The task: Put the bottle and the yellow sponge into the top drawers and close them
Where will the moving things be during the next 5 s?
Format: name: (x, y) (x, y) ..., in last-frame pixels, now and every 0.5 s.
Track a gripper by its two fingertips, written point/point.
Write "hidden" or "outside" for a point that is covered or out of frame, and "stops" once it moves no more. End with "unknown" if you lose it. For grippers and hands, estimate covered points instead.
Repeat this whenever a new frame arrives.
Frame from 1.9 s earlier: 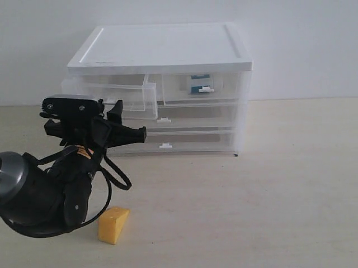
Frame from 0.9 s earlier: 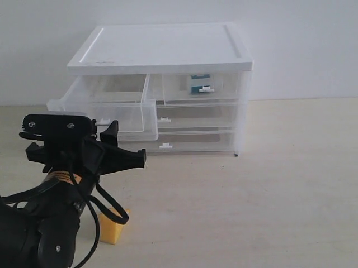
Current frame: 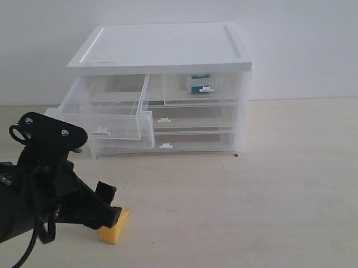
yellow wedge sponge: (114, 224) (114, 224) (115, 224) (119, 225) hidden hidden hidden (121, 225) (120, 225) (117, 225) (106, 217)
robot's left gripper: (67, 173)/(113, 189) (83, 211)/(122, 237) (99, 219)/(131, 241) (111, 230)/(114, 231) (115, 206)/(117, 207) (202, 261)/(203, 265) outside (93, 221)/(144, 240) (99, 222)/(146, 218) (112, 220)/(133, 221) (103, 214)/(121, 229)

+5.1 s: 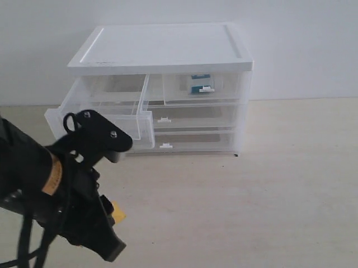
yellow wedge sponge: (104, 216) (102, 180) (101, 144) (99, 108) (108, 112) (113, 117) (113, 117) (113, 117) (113, 117) (118, 108) (124, 94)
small clear plastic drawer: (103, 112) (103, 112) (103, 112) (103, 112) (103, 112) (103, 112) (103, 112) (103, 112) (103, 112) (110, 105) (119, 93)
robot's left gripper: (94, 207)/(111, 224) (74, 121)/(94, 135) (68, 74)/(89, 82) (94, 97)/(114, 102) (100, 103)/(119, 106) (94, 80)/(128, 85) (40, 72)/(45, 74) (41, 155)/(44, 157) (84, 148)/(87, 149) (109, 124)/(111, 125) (123, 94)/(125, 95)

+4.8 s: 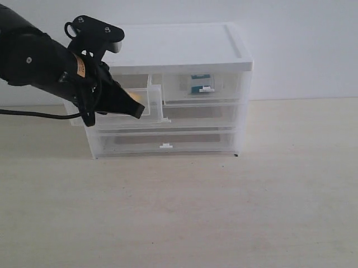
yellow wedge sponge: (123, 99) (124, 86) stops
small clear plastic drawer: (117, 98) (122, 86) stops
robot's left gripper: (119, 103)/(121, 104) (122, 87)/(124, 88) (116, 89)/(118, 90) (68, 99)/(70, 100) (22, 162)/(24, 163) outside outside outside outside outside outside

